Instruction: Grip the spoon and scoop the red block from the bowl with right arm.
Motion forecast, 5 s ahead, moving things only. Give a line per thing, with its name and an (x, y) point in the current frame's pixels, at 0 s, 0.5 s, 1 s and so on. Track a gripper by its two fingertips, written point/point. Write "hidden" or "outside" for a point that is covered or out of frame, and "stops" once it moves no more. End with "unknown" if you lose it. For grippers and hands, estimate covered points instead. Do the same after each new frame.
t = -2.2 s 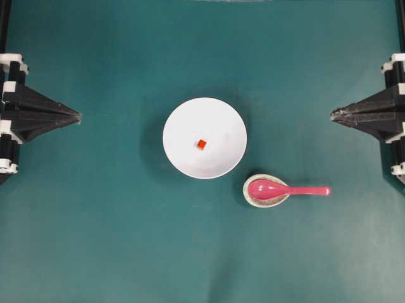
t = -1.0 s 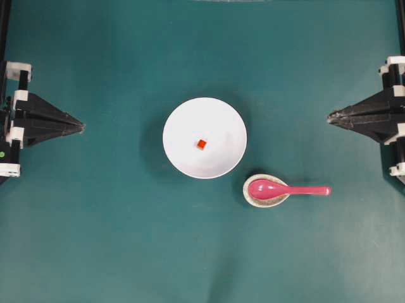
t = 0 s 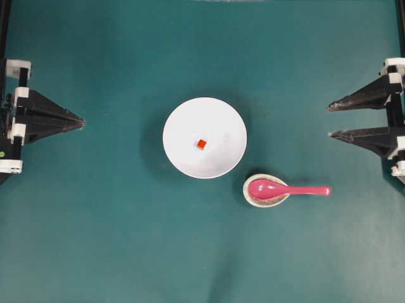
robot's right gripper: (336, 144)/(333, 97) (325, 161)/(320, 119) (319, 188)/(313, 149) (318, 200)/(313, 163) (315, 206)/(312, 170) (311, 206)/(309, 171) (309, 206)/(307, 171) (307, 205)/(305, 173) (307, 205)/(305, 173) (307, 200)/(305, 177) (307, 199)/(306, 177)

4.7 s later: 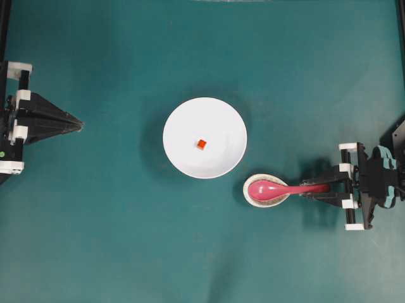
pink spoon: (285, 190) (285, 180) (284, 170) (283, 160) (276, 137) (265, 119) (250, 126) (238, 131) (232, 139) (229, 138) (217, 136)
small red block: (201, 145) (201, 145) (201, 145) (201, 145) (201, 145) (201, 145) (201, 145) (201, 145) (201, 145) (200, 144) (193, 141)
robot's right gripper: (307, 199)/(306, 177) (310, 199)/(309, 176) (314, 195)/(312, 172) (307, 171)/(305, 146) (302, 145)/(300, 119) (292, 123)/(292, 99) (271, 128)/(271, 104) (254, 131)/(252, 107) (248, 140)/(245, 118) (243, 139)/(241, 118) (232, 138)/(230, 116)

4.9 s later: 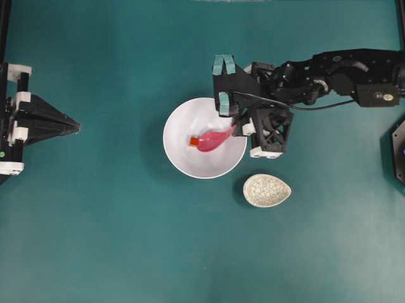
pink spoon: (218, 136) (210, 133) (202, 131) (203, 132) (210, 132) (218, 134) (222, 135) (222, 134) (222, 132) (221, 131) (225, 126)
small red block: (194, 141) (186, 138) (178, 135) (180, 135) (185, 136) (191, 137) (196, 136) (195, 134) (193, 131) (191, 128) (197, 123)
robot's right gripper: (234, 138)/(232, 116) (221, 133)/(221, 111) (214, 135)/(214, 113) (215, 135)/(215, 113) (223, 137)/(224, 115) (231, 140)/(233, 118) (238, 144)/(239, 122) (239, 141)/(241, 118) (240, 144)/(243, 122) (237, 141)/(241, 119) (240, 136)/(244, 112)

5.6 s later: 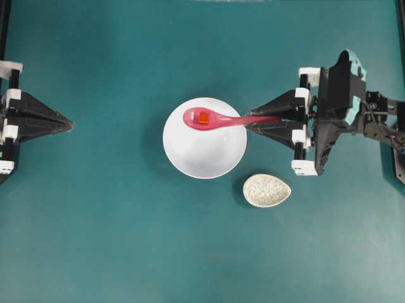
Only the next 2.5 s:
robot's left gripper: (77, 121)/(76, 127) (76, 121)/(76, 127) (75, 130)/(75, 136) stops

